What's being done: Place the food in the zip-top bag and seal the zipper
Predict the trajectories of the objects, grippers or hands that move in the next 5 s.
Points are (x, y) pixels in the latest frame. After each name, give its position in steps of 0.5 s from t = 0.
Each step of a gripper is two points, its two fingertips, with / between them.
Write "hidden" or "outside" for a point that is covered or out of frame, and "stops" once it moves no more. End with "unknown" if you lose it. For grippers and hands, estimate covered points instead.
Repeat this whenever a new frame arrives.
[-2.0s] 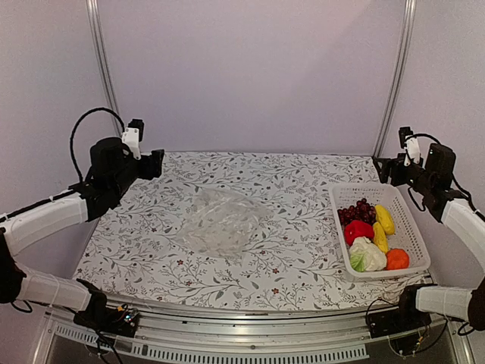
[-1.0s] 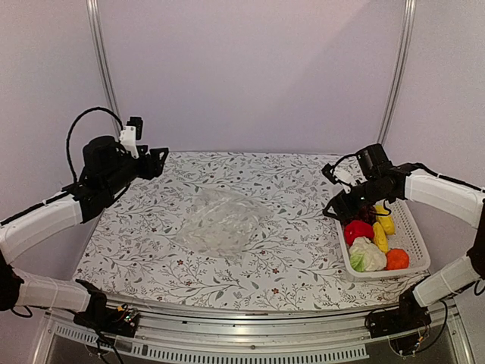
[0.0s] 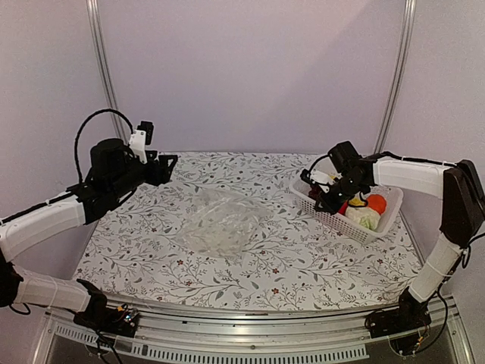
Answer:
white plastic basket: (346, 202) (338, 197) (334, 200) stops
clear zip-top bag: (222, 221) (222, 221) (222, 222) (223, 222) (215, 226) (214, 225) (206, 207) (192, 149) (246, 175) (254, 202) (253, 201)
red bell pepper: (339, 206) (332, 206) (327, 212) stops
yellow corn cob: (354, 200) (343, 199) (335, 202) stops
smooth yellow mango: (338, 186) (324, 184) (313, 188) stops
small orange pumpkin: (375, 204) (367, 199) (361, 199) stops
purple grape bunch: (320, 194) (311, 195) (305, 201) stops
robot's left gripper: (158, 154)/(177, 158) (189, 168)/(210, 177) (232, 206)/(254, 215) (236, 237)/(240, 239) (217, 246)/(217, 246) (218, 247)/(218, 247) (228, 248)/(228, 248) (188, 165)/(188, 165) (225, 174)/(225, 174) (230, 192)/(230, 192) (227, 188)/(227, 188)
robot's right gripper: (316, 209)/(318, 207) (314, 212)/(315, 209) (315, 227)/(319, 211) (315, 206)/(320, 189) (295, 191)/(302, 181) (279, 196)/(285, 193) (268, 197)/(272, 196) (288, 162)/(291, 156) (292, 160)/(294, 145) (292, 190)/(287, 169) (297, 205)/(291, 183)

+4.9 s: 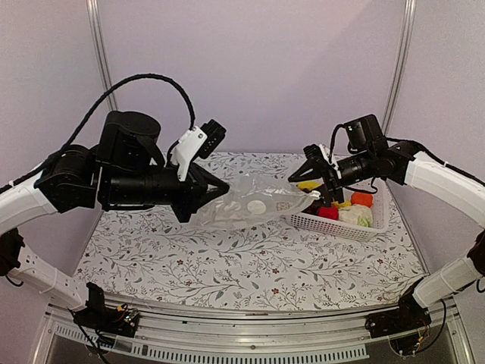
clear zip-top bag: (253, 202) (252, 200) (246, 202) (236, 184) (234, 180) (237, 184) (235, 189) (235, 189) (241, 175) (235, 179) (228, 184)
robot's left gripper: (228, 188)/(228, 188) (227, 189)/(227, 189) (220, 190)/(220, 190) (169, 130)/(190, 133) (198, 142)/(218, 142) (236, 174)/(250, 175) (247, 178)/(260, 179) (249, 182)/(249, 182) (237, 167)/(237, 167) (225, 169)/(225, 169) (222, 174)/(222, 174)
robot's right gripper: (295, 202)/(289, 181) (299, 209)/(294, 188) (291, 190)/(291, 189) (277, 179)/(277, 179) (261, 182)/(261, 182) (260, 183)/(260, 183) (261, 187)/(261, 187) (263, 187)/(263, 187) (277, 181)/(277, 181) (267, 176)/(273, 178) (311, 167)/(319, 158)

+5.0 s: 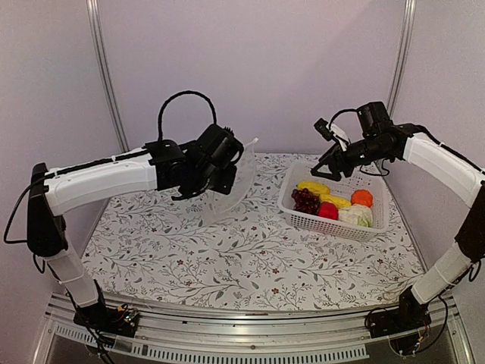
clear zip-top bag: (227, 184) (229, 189) (226, 195) (235, 197) (240, 197) (240, 200) (239, 200) (235, 216) (230, 223) (232, 214) (234, 210)
robot's left gripper: (222, 174)/(222, 174) (207, 164)/(207, 164) (225, 183)/(225, 183) (242, 183)/(242, 183) (244, 188)/(244, 188) (245, 192)/(245, 192) (245, 192)/(245, 192) (236, 192)/(236, 192) (242, 211)/(242, 211) (240, 197)/(240, 197) (244, 199)/(244, 199)
robot's right gripper: (312, 173)/(320, 162) (324, 209)/(335, 198) (324, 221)/(334, 211) (331, 197)/(337, 192) (328, 197)/(340, 189) (319, 219)/(333, 210) (325, 202)/(334, 197) (326, 189)/(338, 182) (325, 205)/(338, 197) (321, 222)/(337, 212) (316, 214)/(325, 209)

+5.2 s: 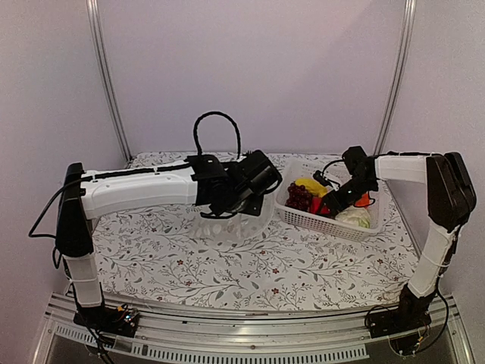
clear zip-top bag: (234, 210) (239, 204) (247, 195) (249, 194) (248, 196) (248, 195) (249, 193) (249, 193) (250, 193) (251, 194) (255, 196)
red bell pepper: (321, 207) (317, 184) (294, 170) (280, 181) (247, 204) (227, 218) (231, 218) (232, 218) (232, 218) (233, 218) (238, 220)
yellow corn cob: (334, 201) (334, 202) (333, 202) (333, 202) (333, 202) (333, 202) (333, 202) (333, 202) (333, 199) (331, 161) (303, 140)
robot's left gripper: (245, 199)/(245, 199) (247, 192)/(247, 192) (256, 183)/(256, 183) (260, 175)/(260, 175) (259, 178)/(259, 178) (244, 172)/(244, 172) (243, 172)/(243, 172) (244, 172)/(244, 172) (245, 174)/(245, 174) (248, 175)/(248, 175) (253, 174)/(253, 174)
robot's right gripper: (318, 214)/(327, 209) (323, 191)/(330, 183) (300, 179)/(300, 169) (284, 185)/(287, 182) (271, 190)/(280, 185) (315, 161)/(323, 157) (330, 186)/(336, 179) (329, 204)/(335, 195) (328, 206)/(331, 200) (325, 166)/(330, 160) (295, 135)/(294, 130)

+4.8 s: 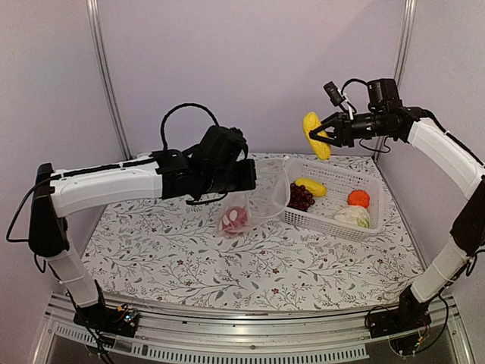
red bell pepper: (235, 218) (242, 223) (241, 224) (232, 229) stops
yellow corn cob: (316, 136) (279, 151) (265, 193) (249, 214) stops
smooth yellow mango: (311, 187) (311, 187) (311, 187) (311, 187) (311, 187) (310, 187) (309, 185) (319, 183) (321, 162) (294, 151) (266, 170)
robot's right gripper: (310, 136)/(312, 132) (275, 149)/(274, 143) (266, 158)/(267, 150) (297, 144)/(300, 135) (321, 162)/(326, 155) (316, 191)/(322, 184) (314, 194)/(321, 186) (321, 196)/(328, 188) (330, 168)/(337, 160) (305, 162)/(304, 155) (277, 176)/(276, 168)

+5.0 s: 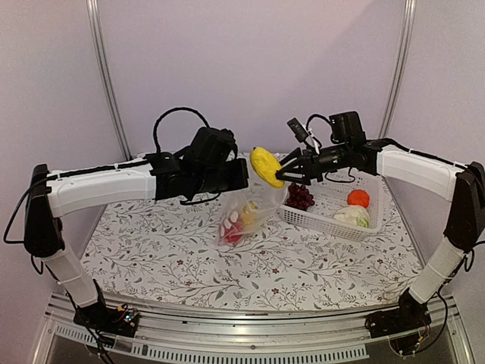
clear zip-top bag: (252, 199) (249, 201) (248, 201) (249, 200) (251, 201) (251, 201) (250, 200) (251, 201) (250, 202) (250, 203) (243, 208)
yellow corn cob: (249, 214) (240, 214) (240, 214) (240, 214) (242, 215) (242, 214) (241, 213) (241, 214) (240, 214) (239, 213) (249, 227)
smooth yellow mango: (268, 167) (249, 207) (248, 208) (249, 208) (250, 209) (250, 209) (249, 208) (250, 208) (249, 208) (248, 208) (256, 221)
small orange pumpkin: (358, 199) (358, 199) (358, 199) (358, 199) (358, 199) (355, 190) (339, 170) (301, 172) (270, 194) (259, 214) (242, 226)
robot's left gripper: (245, 175)/(245, 175) (242, 179)/(242, 179) (239, 179)/(239, 179) (244, 178)/(244, 178) (247, 181)/(247, 181) (247, 181)/(247, 181) (247, 179)/(247, 179) (247, 180)/(247, 180) (246, 180)/(246, 180) (246, 180)/(246, 180) (234, 162)/(234, 162)
robot's right gripper: (277, 176)/(277, 168) (281, 174)/(284, 164) (331, 163)/(342, 155) (351, 190)/(367, 180) (351, 204)/(367, 193) (353, 200)/(365, 192) (338, 164)/(347, 158) (301, 169)/(303, 163) (278, 178)/(283, 169) (297, 172)/(307, 159) (331, 184)/(344, 172)

